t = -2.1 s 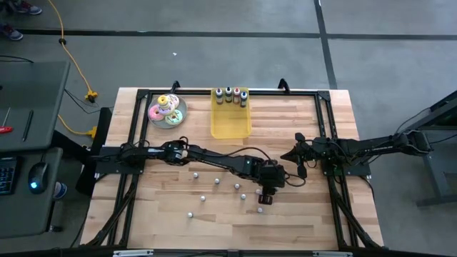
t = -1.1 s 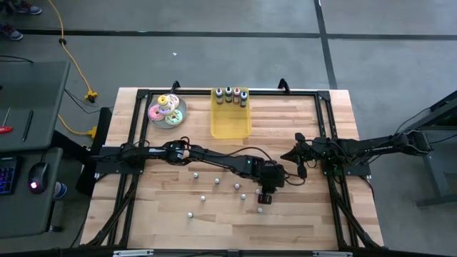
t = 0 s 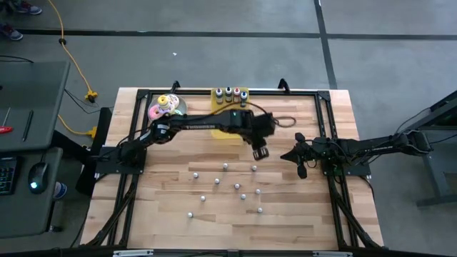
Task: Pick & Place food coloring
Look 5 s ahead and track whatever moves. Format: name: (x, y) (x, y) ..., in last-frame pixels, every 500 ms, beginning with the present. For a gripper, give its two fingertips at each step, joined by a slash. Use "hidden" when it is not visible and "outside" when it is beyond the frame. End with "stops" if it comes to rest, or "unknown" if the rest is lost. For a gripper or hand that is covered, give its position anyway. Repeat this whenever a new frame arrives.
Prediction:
left gripper: (262, 136)/(264, 141) (249, 117)/(251, 121) (242, 112)/(244, 116) (235, 112)/(238, 116) (229, 112)/(231, 116) (222, 112)/(225, 116) (225, 114)/(228, 118) (227, 117)/(229, 121) (228, 119)/(230, 123) (227, 115)/(229, 120) (226, 110)/(229, 116)

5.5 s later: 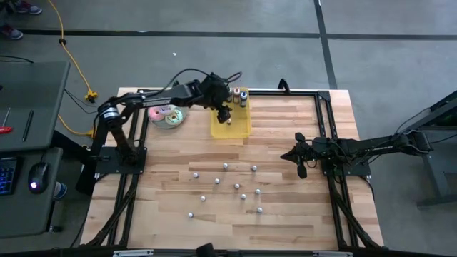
left gripper: (224, 104)/(228, 112) (225, 109)/(227, 118) (241, 143)/(241, 152) (250, 155)/(248, 164) (254, 161)/(252, 170) (255, 162)/(253, 171) (255, 163)/(253, 171) (255, 164)/(253, 172) (254, 166)/(253, 171) (254, 163)/(253, 168) (253, 155)/(252, 159)

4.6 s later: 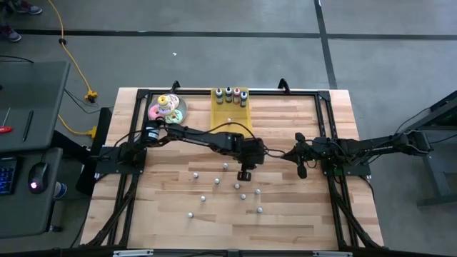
left gripper: (254, 163)/(253, 167) (252, 153)/(251, 157) (248, 143)/(247, 148) (240, 133)/(239, 137) (228, 124)/(229, 128) (217, 121)/(220, 125) (223, 114)/(226, 117) (230, 115)/(232, 119) (234, 116)/(236, 120) stops

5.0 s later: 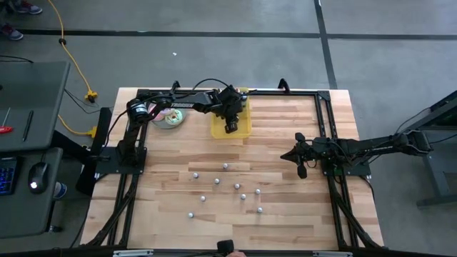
left gripper: (235, 119)/(236, 123) (235, 119)/(236, 123) (235, 117)/(237, 124) (238, 113)/(241, 120) (245, 105)/(248, 113) (242, 114)/(245, 122) (244, 127)/(248, 135) (246, 154)/(248, 163) (249, 182)/(249, 190) (255, 200)/(253, 208) (259, 203)/(256, 212)

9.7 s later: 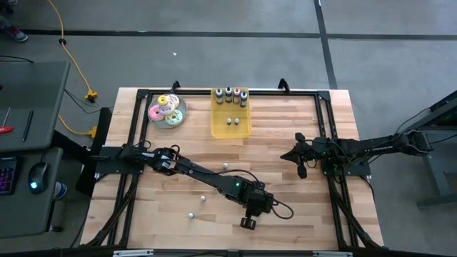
left gripper: (261, 208)/(258, 212) (261, 206)/(258, 211) (264, 193)/(262, 197) (256, 166)/(257, 170) (243, 143)/(244, 147) (230, 129)/(231, 133) (224, 122)/(225, 126) (223, 116)/(225, 119) (222, 110)/(226, 113) stops

